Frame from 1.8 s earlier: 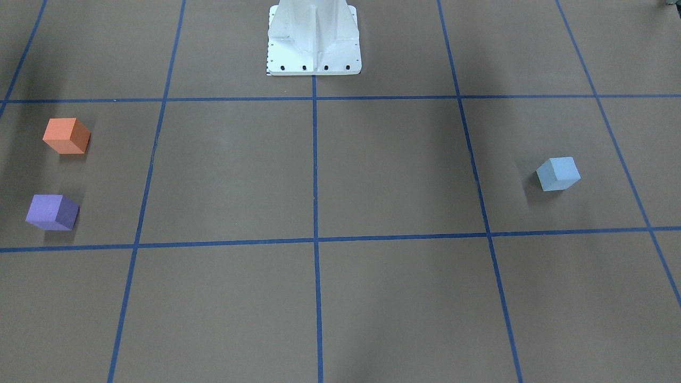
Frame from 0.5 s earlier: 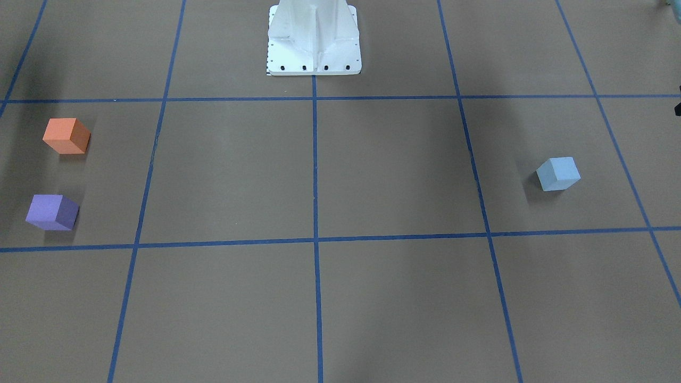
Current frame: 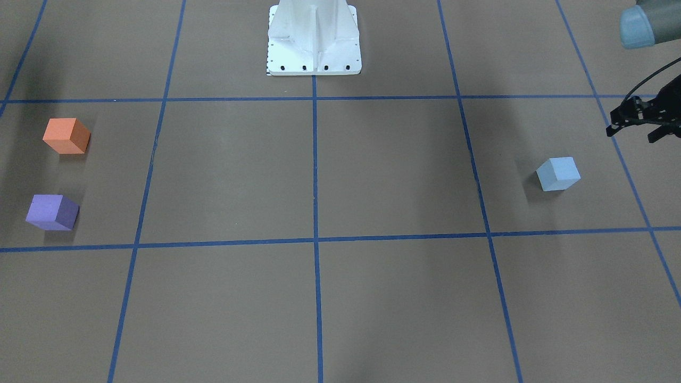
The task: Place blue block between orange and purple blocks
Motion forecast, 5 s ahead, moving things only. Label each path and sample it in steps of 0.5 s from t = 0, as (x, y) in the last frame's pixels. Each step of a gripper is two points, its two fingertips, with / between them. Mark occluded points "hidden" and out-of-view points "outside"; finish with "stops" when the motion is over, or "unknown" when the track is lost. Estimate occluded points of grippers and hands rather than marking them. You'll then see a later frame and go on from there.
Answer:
light blue block: (558, 173) (558, 173) (558, 173) (537, 178) (512, 184) (480, 188) (397, 184) (332, 180) (324, 177) (317, 173) (315, 172)
robot's left gripper: (651, 140)/(612, 133) (603, 158)/(569, 154) (576, 167)/(543, 167) (569, 174)/(540, 174) (543, 181)/(523, 179) (484, 184)/(462, 182) (381, 176)/(359, 176) (333, 176)/(312, 177) (329, 172)/(301, 171) (359, 174)/(319, 171) (477, 187)/(435, 177)
robot's right gripper: outside outside outside outside outside outside outside outside outside outside (6, 142)/outside

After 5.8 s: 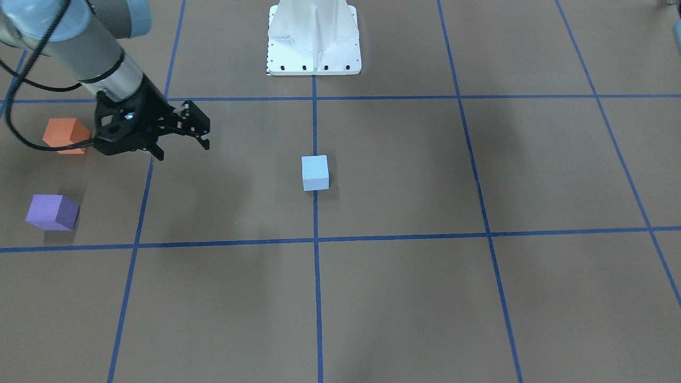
light blue block: (315, 172) (315, 172) (315, 172) (315, 172) (289, 173) (234, 174) (179, 175) (98, 169) (64, 167) (54, 168) (54, 169)
robot's right gripper: (205, 147)/(162, 158) (288, 152)/(247, 159) (326, 169)/(288, 173) (332, 175)/(296, 178) (326, 180)/(304, 183) (297, 183)/(274, 186) (197, 177)/(170, 182) (88, 167)/(60, 171) (59, 164)/(33, 166) (70, 173)/(45, 174) (74, 177)/(48, 179)

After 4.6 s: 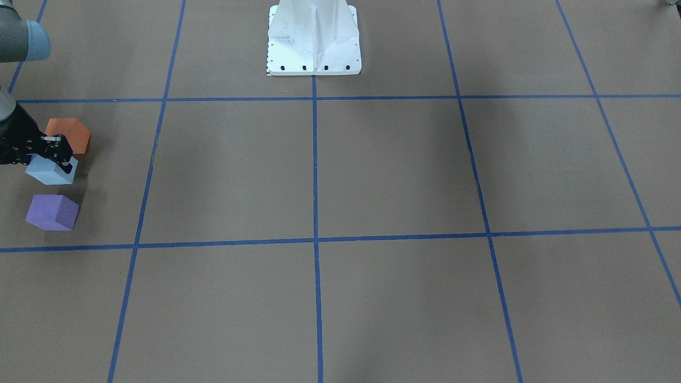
robot's right gripper: (72, 174)/(47, 175) (76, 176)/(45, 179) (75, 164)/(36, 169) (8, 144)/outside outside outside outside outside outside outside outside

